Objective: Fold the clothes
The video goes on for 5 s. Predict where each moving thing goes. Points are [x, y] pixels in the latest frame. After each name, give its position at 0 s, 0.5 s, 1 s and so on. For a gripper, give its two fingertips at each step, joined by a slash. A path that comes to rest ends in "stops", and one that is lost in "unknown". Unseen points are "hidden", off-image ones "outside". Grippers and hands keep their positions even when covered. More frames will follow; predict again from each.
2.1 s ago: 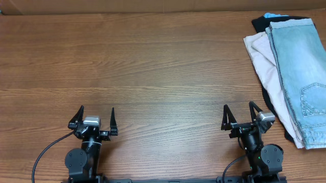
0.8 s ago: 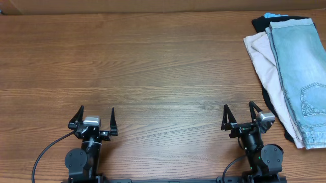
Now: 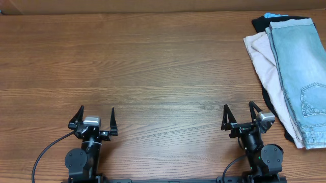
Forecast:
robot's left gripper: [84, 106]/[112, 108] [84, 106]/[112, 108] [84, 106]/[112, 108] [84, 106]/[112, 108] [84, 106]/[112, 108] [84, 106]/[112, 108] [87, 105]/[115, 108] [82, 100]/[113, 104] [74, 75]/[107, 80] [71, 66]/[105, 72] [86, 67]/[114, 71]
robot's right gripper: [225, 105]/[249, 103] [225, 105]/[249, 103] [225, 105]/[249, 103] [225, 105]/[249, 103] [225, 105]/[249, 103] [228, 104]/[252, 102] [227, 104]/[252, 102] [226, 105]/[252, 98] [245, 102]/[276, 95] [244, 61]/[277, 60] [254, 56]/[282, 69]

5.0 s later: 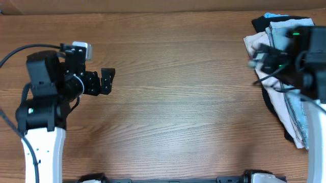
robot's left gripper: [86, 67]/[114, 71] [92, 68]/[117, 71] [92, 66]/[117, 69] [91, 63]/[117, 66] [91, 62]/[116, 65] [90, 55]/[113, 59] [90, 40]/[108, 43] [89, 43]/[112, 46] [89, 44]/[113, 47] [92, 46]/[115, 48] [93, 48]/[117, 49]
robot's right gripper: [254, 56]/[282, 69] [304, 100]/[314, 127] [304, 115]/[310, 141] [303, 119]/[308, 145] [304, 125]/[308, 147] [302, 122]/[302, 122] [295, 84]/[300, 90] [292, 98]/[303, 110] [290, 99]/[300, 109] [280, 84]/[295, 92] [285, 91]/[301, 97]

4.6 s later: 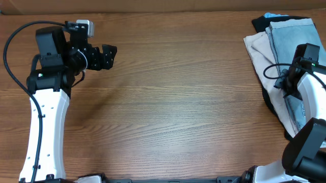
light blue denim shorts: [303, 79] [303, 79] [303, 79] [302, 79] [293, 77] [213, 78] [177, 78] [177, 78] [177, 78] [175, 78] [165, 82]
robot's left gripper: [92, 46]/[116, 49] [93, 48]/[117, 50] [90, 48]/[115, 50] [89, 49]/[114, 50] [86, 38]/[112, 40] [60, 36]/[87, 33] [46, 40]/[73, 35] [110, 24]/[135, 34] [145, 33]/[163, 43] [142, 47]/[160, 55] [119, 66]/[140, 71]
robot's right gripper: [282, 86]/[297, 93] [286, 91]/[302, 96] [282, 94]/[295, 98] [292, 98]/[292, 98] [284, 78]/[284, 78] [178, 71]/[180, 70] [144, 98]/[161, 93] [191, 75]/[211, 78] [192, 77]/[212, 80] [192, 76]/[212, 79] [190, 82]/[209, 85]

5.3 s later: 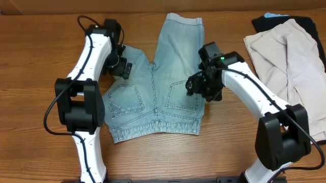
light blue denim shorts: [157, 87] [157, 87] [167, 89] [177, 91] [187, 93] [187, 93] [187, 93] [187, 93] [174, 83] [154, 72] [152, 72]
robot's left gripper: [104, 73]/[126, 78] [92, 40]/[120, 43] [92, 33]/[120, 37] [93, 29]/[120, 36] [105, 42]/[129, 47] [110, 52]/[131, 60] [112, 62]/[127, 69] [125, 73]/[125, 73] [116, 35]/[117, 35] [102, 22]/[103, 22] [88, 6]/[114, 11]
robot's right gripper: [187, 95]/[206, 98] [173, 116]/[191, 118] [177, 119]/[193, 121] [186, 119]/[201, 124] [231, 93]/[244, 103] [227, 67]/[244, 76] [214, 68]/[232, 74] [215, 68]/[232, 73] [215, 73]/[232, 79] [209, 77]/[224, 81] [186, 96]/[202, 99]

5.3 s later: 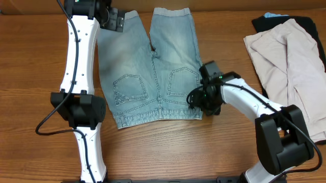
light blue denim shorts: [150, 72] [155, 73] [179, 77] [188, 81] [188, 81] [188, 81] [158, 86] [140, 88] stops
robot's left gripper: [91, 19]/[118, 23] [90, 21]/[118, 25] [101, 21]/[127, 27] [167, 10]/[184, 25] [173, 37]/[188, 51] [159, 51]/[177, 62] [128, 67]/[149, 72] [101, 68]/[123, 69] [67, 31]/[103, 29] [77, 83]/[107, 79] [75, 108]/[101, 101]
robot's right gripper: [189, 107]/[205, 111] [199, 113]/[200, 113] [248, 88]/[258, 94] [233, 63]/[247, 71] [228, 65]/[245, 72] [227, 67]/[245, 75] [222, 80]/[240, 89] [211, 79]/[229, 88] [200, 96]/[224, 102] [177, 119]/[201, 124] [176, 124]/[198, 127]

